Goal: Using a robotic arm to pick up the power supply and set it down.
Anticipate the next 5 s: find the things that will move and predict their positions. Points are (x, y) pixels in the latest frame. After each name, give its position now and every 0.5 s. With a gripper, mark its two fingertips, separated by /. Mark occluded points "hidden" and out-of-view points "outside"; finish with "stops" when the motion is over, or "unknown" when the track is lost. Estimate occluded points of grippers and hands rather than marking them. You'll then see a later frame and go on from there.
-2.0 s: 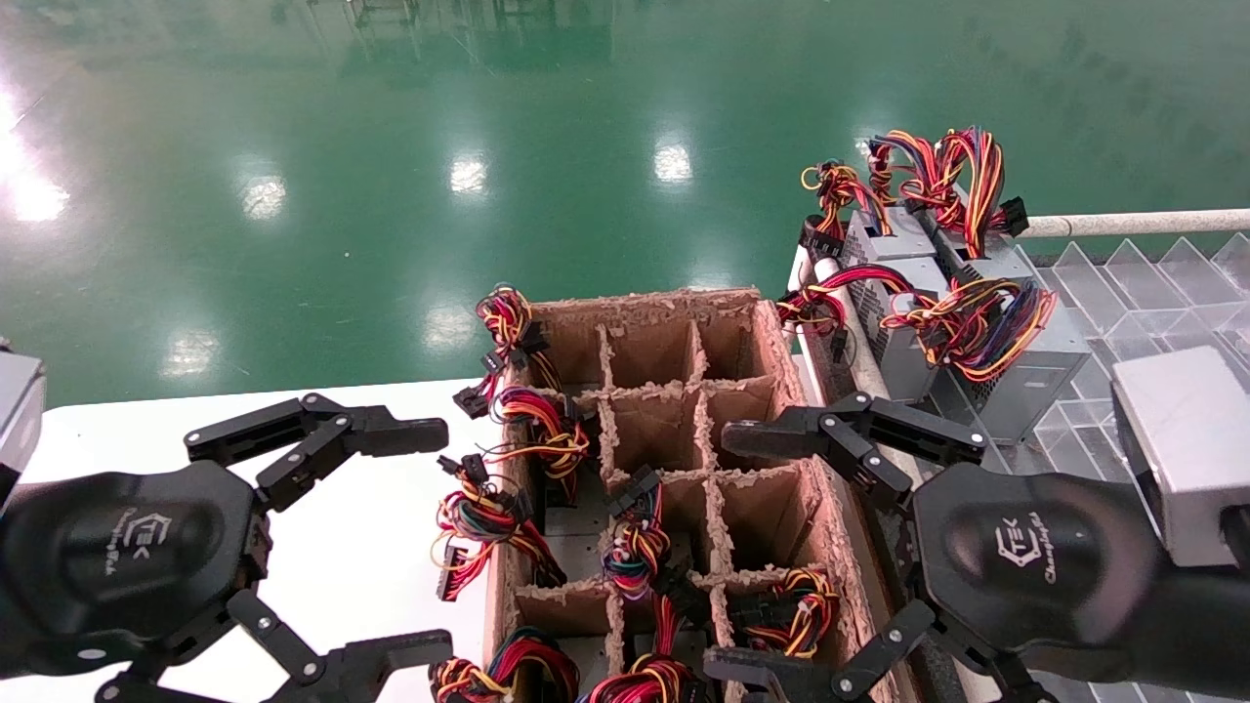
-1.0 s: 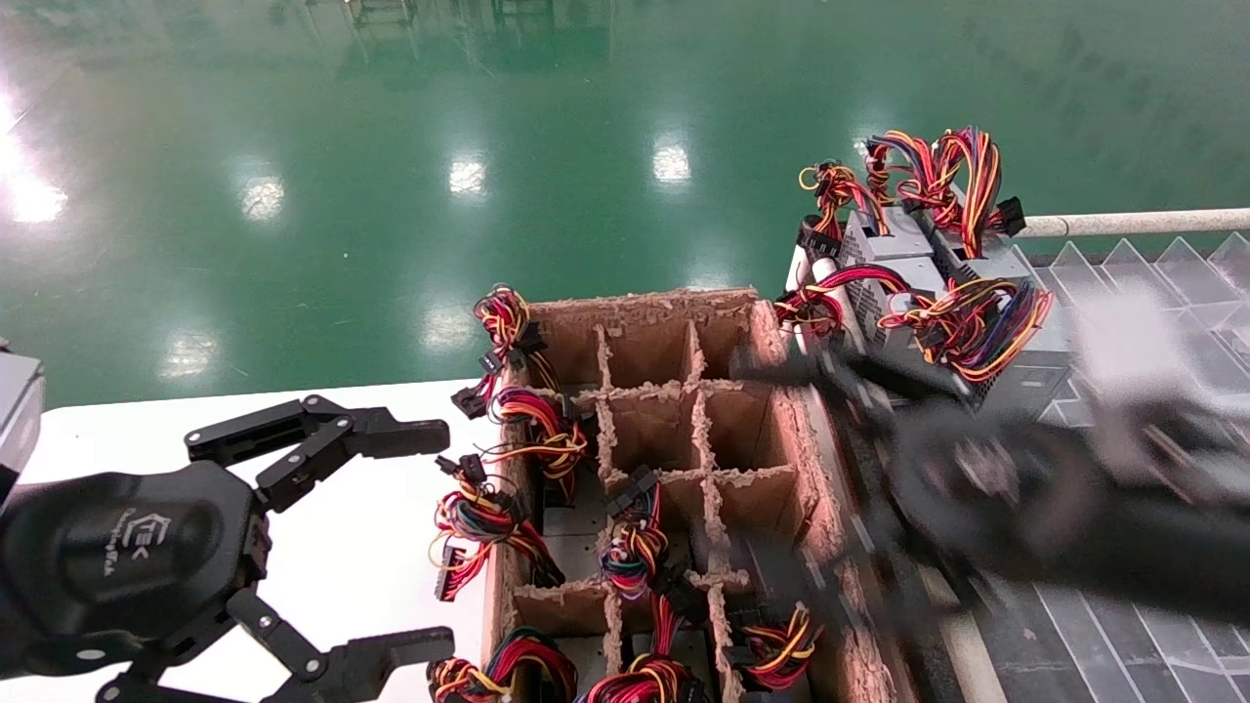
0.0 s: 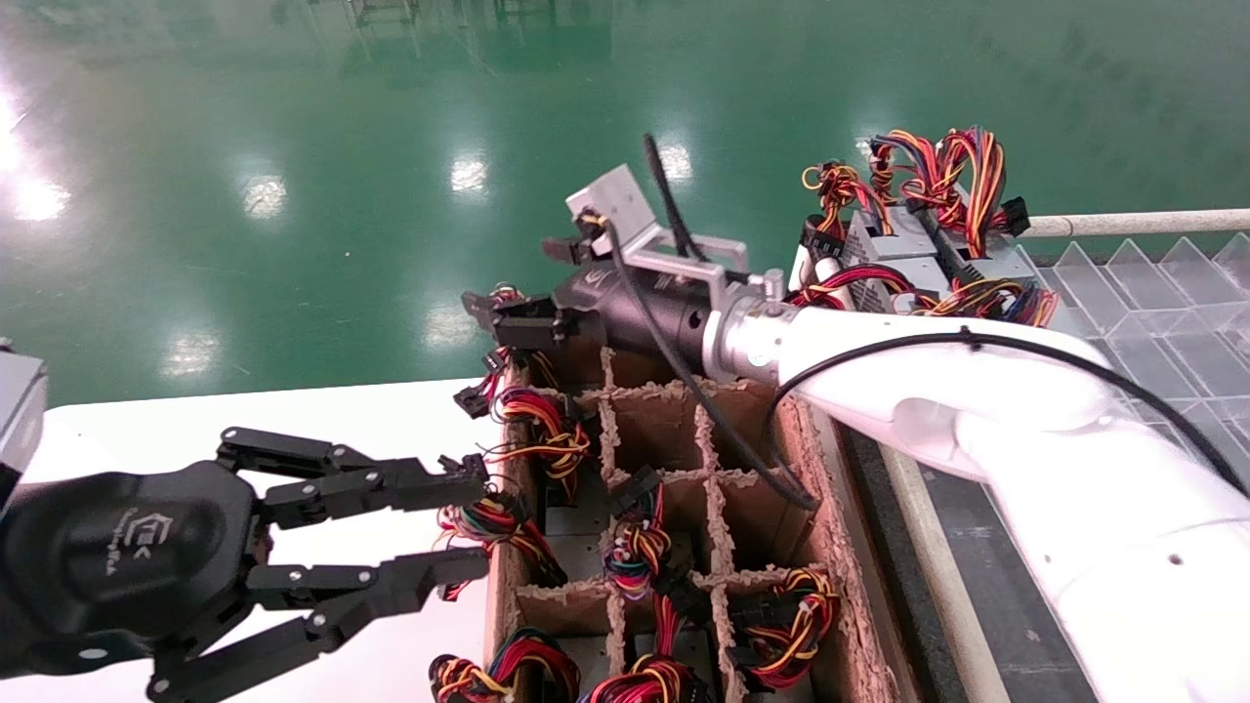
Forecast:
gray power supply with colored cables: (545, 381) (545, 381) (545, 381) (545, 381) (556, 340) (610, 169) (739, 208) (883, 306) (1027, 404) (1031, 423) (1018, 419)
robot's left gripper: (477, 583)/(477, 488) (484, 546)/(484, 520) stops
robot's right gripper: (459, 324)/(520, 275) (448, 351)/(506, 305) (456, 352)/(496, 319) (470, 339)/(486, 326) (482, 236)/(489, 229) outside outside (963, 186)/(968, 168) (1058, 266)/(1064, 251) (1108, 278)/(1114, 265) (1033, 282)/(1040, 271)

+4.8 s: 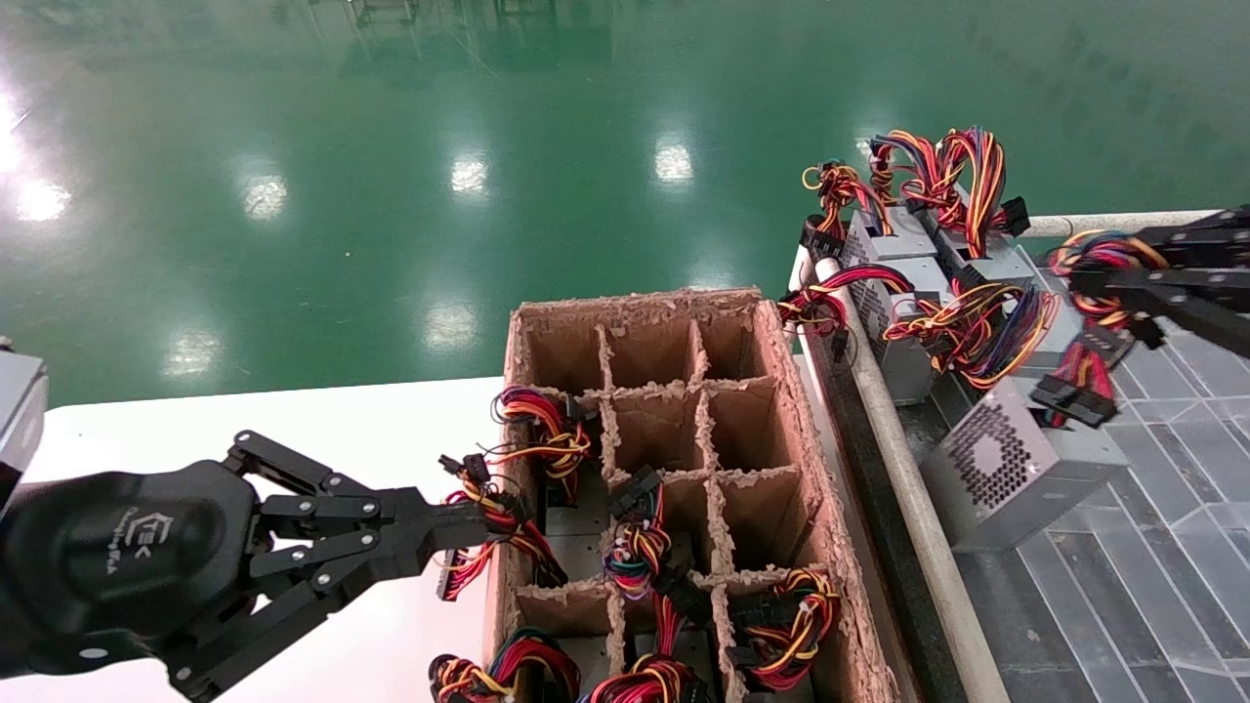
gray power supply with colored cables: (1033, 434) (996, 396) (968, 372) (961, 375) (952, 373) (943, 371) (934, 374) (927, 381) stops
robot's left gripper: (485, 538)/(485, 528) (485, 538)/(485, 528) (485, 538)/(485, 528) (485, 538)/(485, 528) (485, 538)/(485, 528) (485, 538)/(485, 528) (485, 538)/(485, 528) (485, 538)/(485, 528) (485, 538)/(485, 528) (484, 550)/(484, 516) (474, 592)/(474, 482)
robot's right gripper: (1073, 296)/(1079, 285) (977, 223)/(984, 213) (949, 214)/(957, 206) (961, 231)/(969, 223) (927, 240)/(935, 233) (907, 257)/(914, 248) (884, 265)/(903, 243) (841, 285)/(879, 228) (788, 367)/(829, 283) (744, 455)/(777, 352) (719, 555)/(740, 422)

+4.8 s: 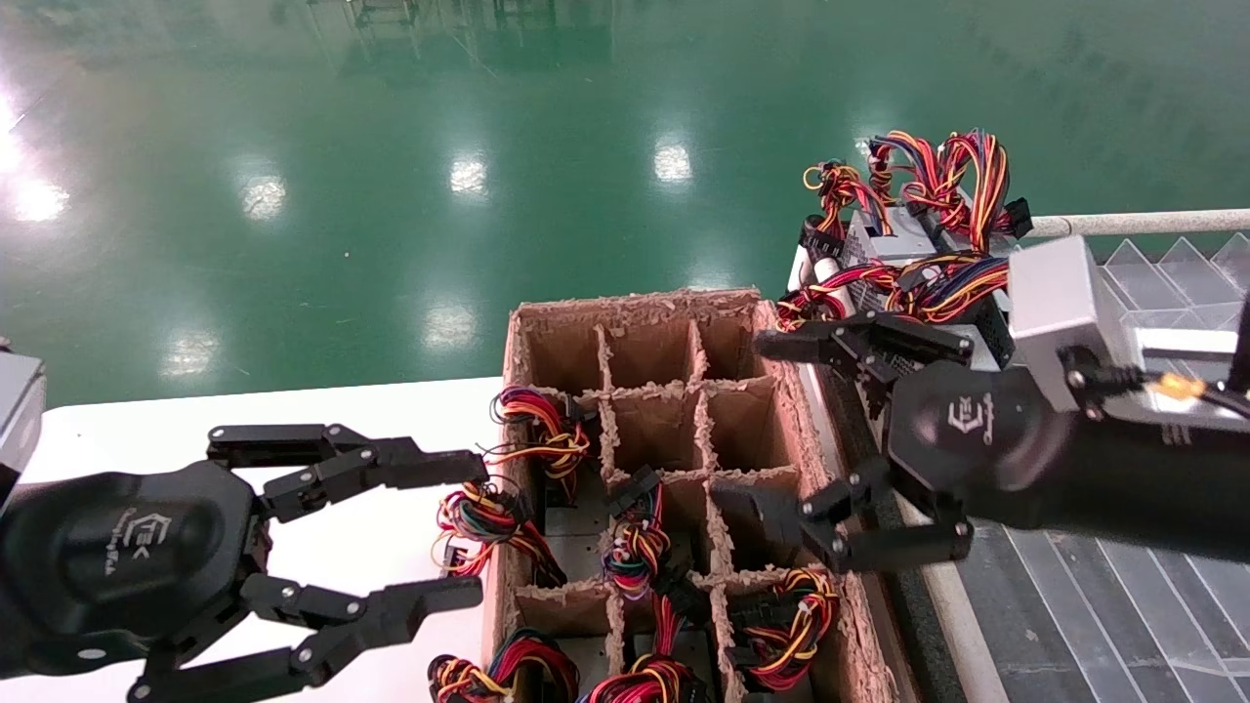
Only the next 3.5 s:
robot's left gripper: (480, 572)/(479, 497) (462, 620)/(463, 462) (446, 645)/(450, 446) stops
robot's right gripper: (726, 512)/(752, 394) (718, 628)/(728, 468) (728, 701)/(727, 509) (726, 690)/(727, 504) stops

